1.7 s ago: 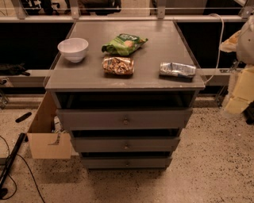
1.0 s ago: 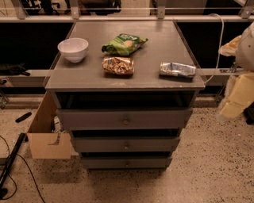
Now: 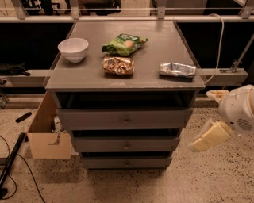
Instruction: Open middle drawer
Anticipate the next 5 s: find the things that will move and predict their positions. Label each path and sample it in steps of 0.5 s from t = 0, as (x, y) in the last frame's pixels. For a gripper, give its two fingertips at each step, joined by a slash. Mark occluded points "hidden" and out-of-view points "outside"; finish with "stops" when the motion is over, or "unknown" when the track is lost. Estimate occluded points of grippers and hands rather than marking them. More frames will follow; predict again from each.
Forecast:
robot gripper: (207, 94)/(191, 149) (201, 97)/(188, 151) (196, 104)/(184, 156) (195, 113)/(179, 163) (192, 123)/(175, 170) (185, 129)/(169, 173) (171, 131)/(158, 172) (170, 132)/(156, 173) (164, 135)/(152, 175) (158, 138)/(147, 176) (151, 138)/(141, 175)

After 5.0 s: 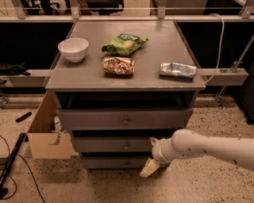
robot gripper: (151, 138)/(141, 175) (150, 136)/(140, 172) (150, 133)/(140, 167) (150, 130)/(140, 161) (149, 132)/(139, 159) (148, 133)/(139, 154) (147, 133)/(141, 148) (147, 134)/(142, 146) (145, 138)/(142, 147) (144, 141)/(142, 149) (144, 142)/(141, 151)

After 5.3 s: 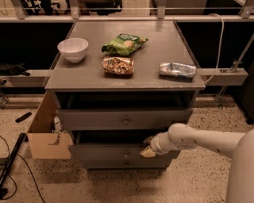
gray drawer with round knob: (125, 146) (125, 145) (125, 145) (125, 147) (125, 148) (125, 148) (125, 148) (126, 148) (126, 149) (126, 150) (125, 151)
robot gripper: (144, 142)/(140, 153) (144, 139)/(139, 156) (144, 142)/(142, 149) (144, 145)/(142, 152) (144, 147)/(142, 154) (145, 145)/(141, 156) (146, 140)/(140, 163) (144, 147)/(142, 154) (145, 149)/(144, 155) (145, 151)/(144, 158) (147, 158)/(146, 161)

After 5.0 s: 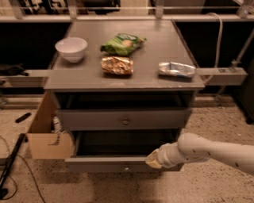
robot gripper: (147, 158)/(146, 161) (146, 157)/(144, 161) (145, 157)/(144, 161) (147, 152)/(143, 168) (150, 147)/(142, 175) (151, 144)/(141, 178) (152, 142)/(139, 173) (150, 145)/(142, 163) (149, 148)/(143, 163) (148, 152)/(144, 163) (148, 153)/(144, 163)

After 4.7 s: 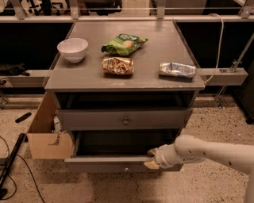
gray drawer with round knob: (125, 151) (125, 151) (125, 151) (125, 152) (125, 152) (125, 153) (126, 156) (126, 157) stops
robot gripper: (148, 153)/(144, 163) (147, 153)/(144, 163) (147, 153)/(144, 164) (147, 154)/(144, 164) (147, 154)/(142, 166) (147, 156)/(142, 169) (148, 161)/(145, 174) (149, 165)/(146, 177) (149, 164)/(146, 179) (150, 164)/(145, 182) (149, 165)/(145, 181)

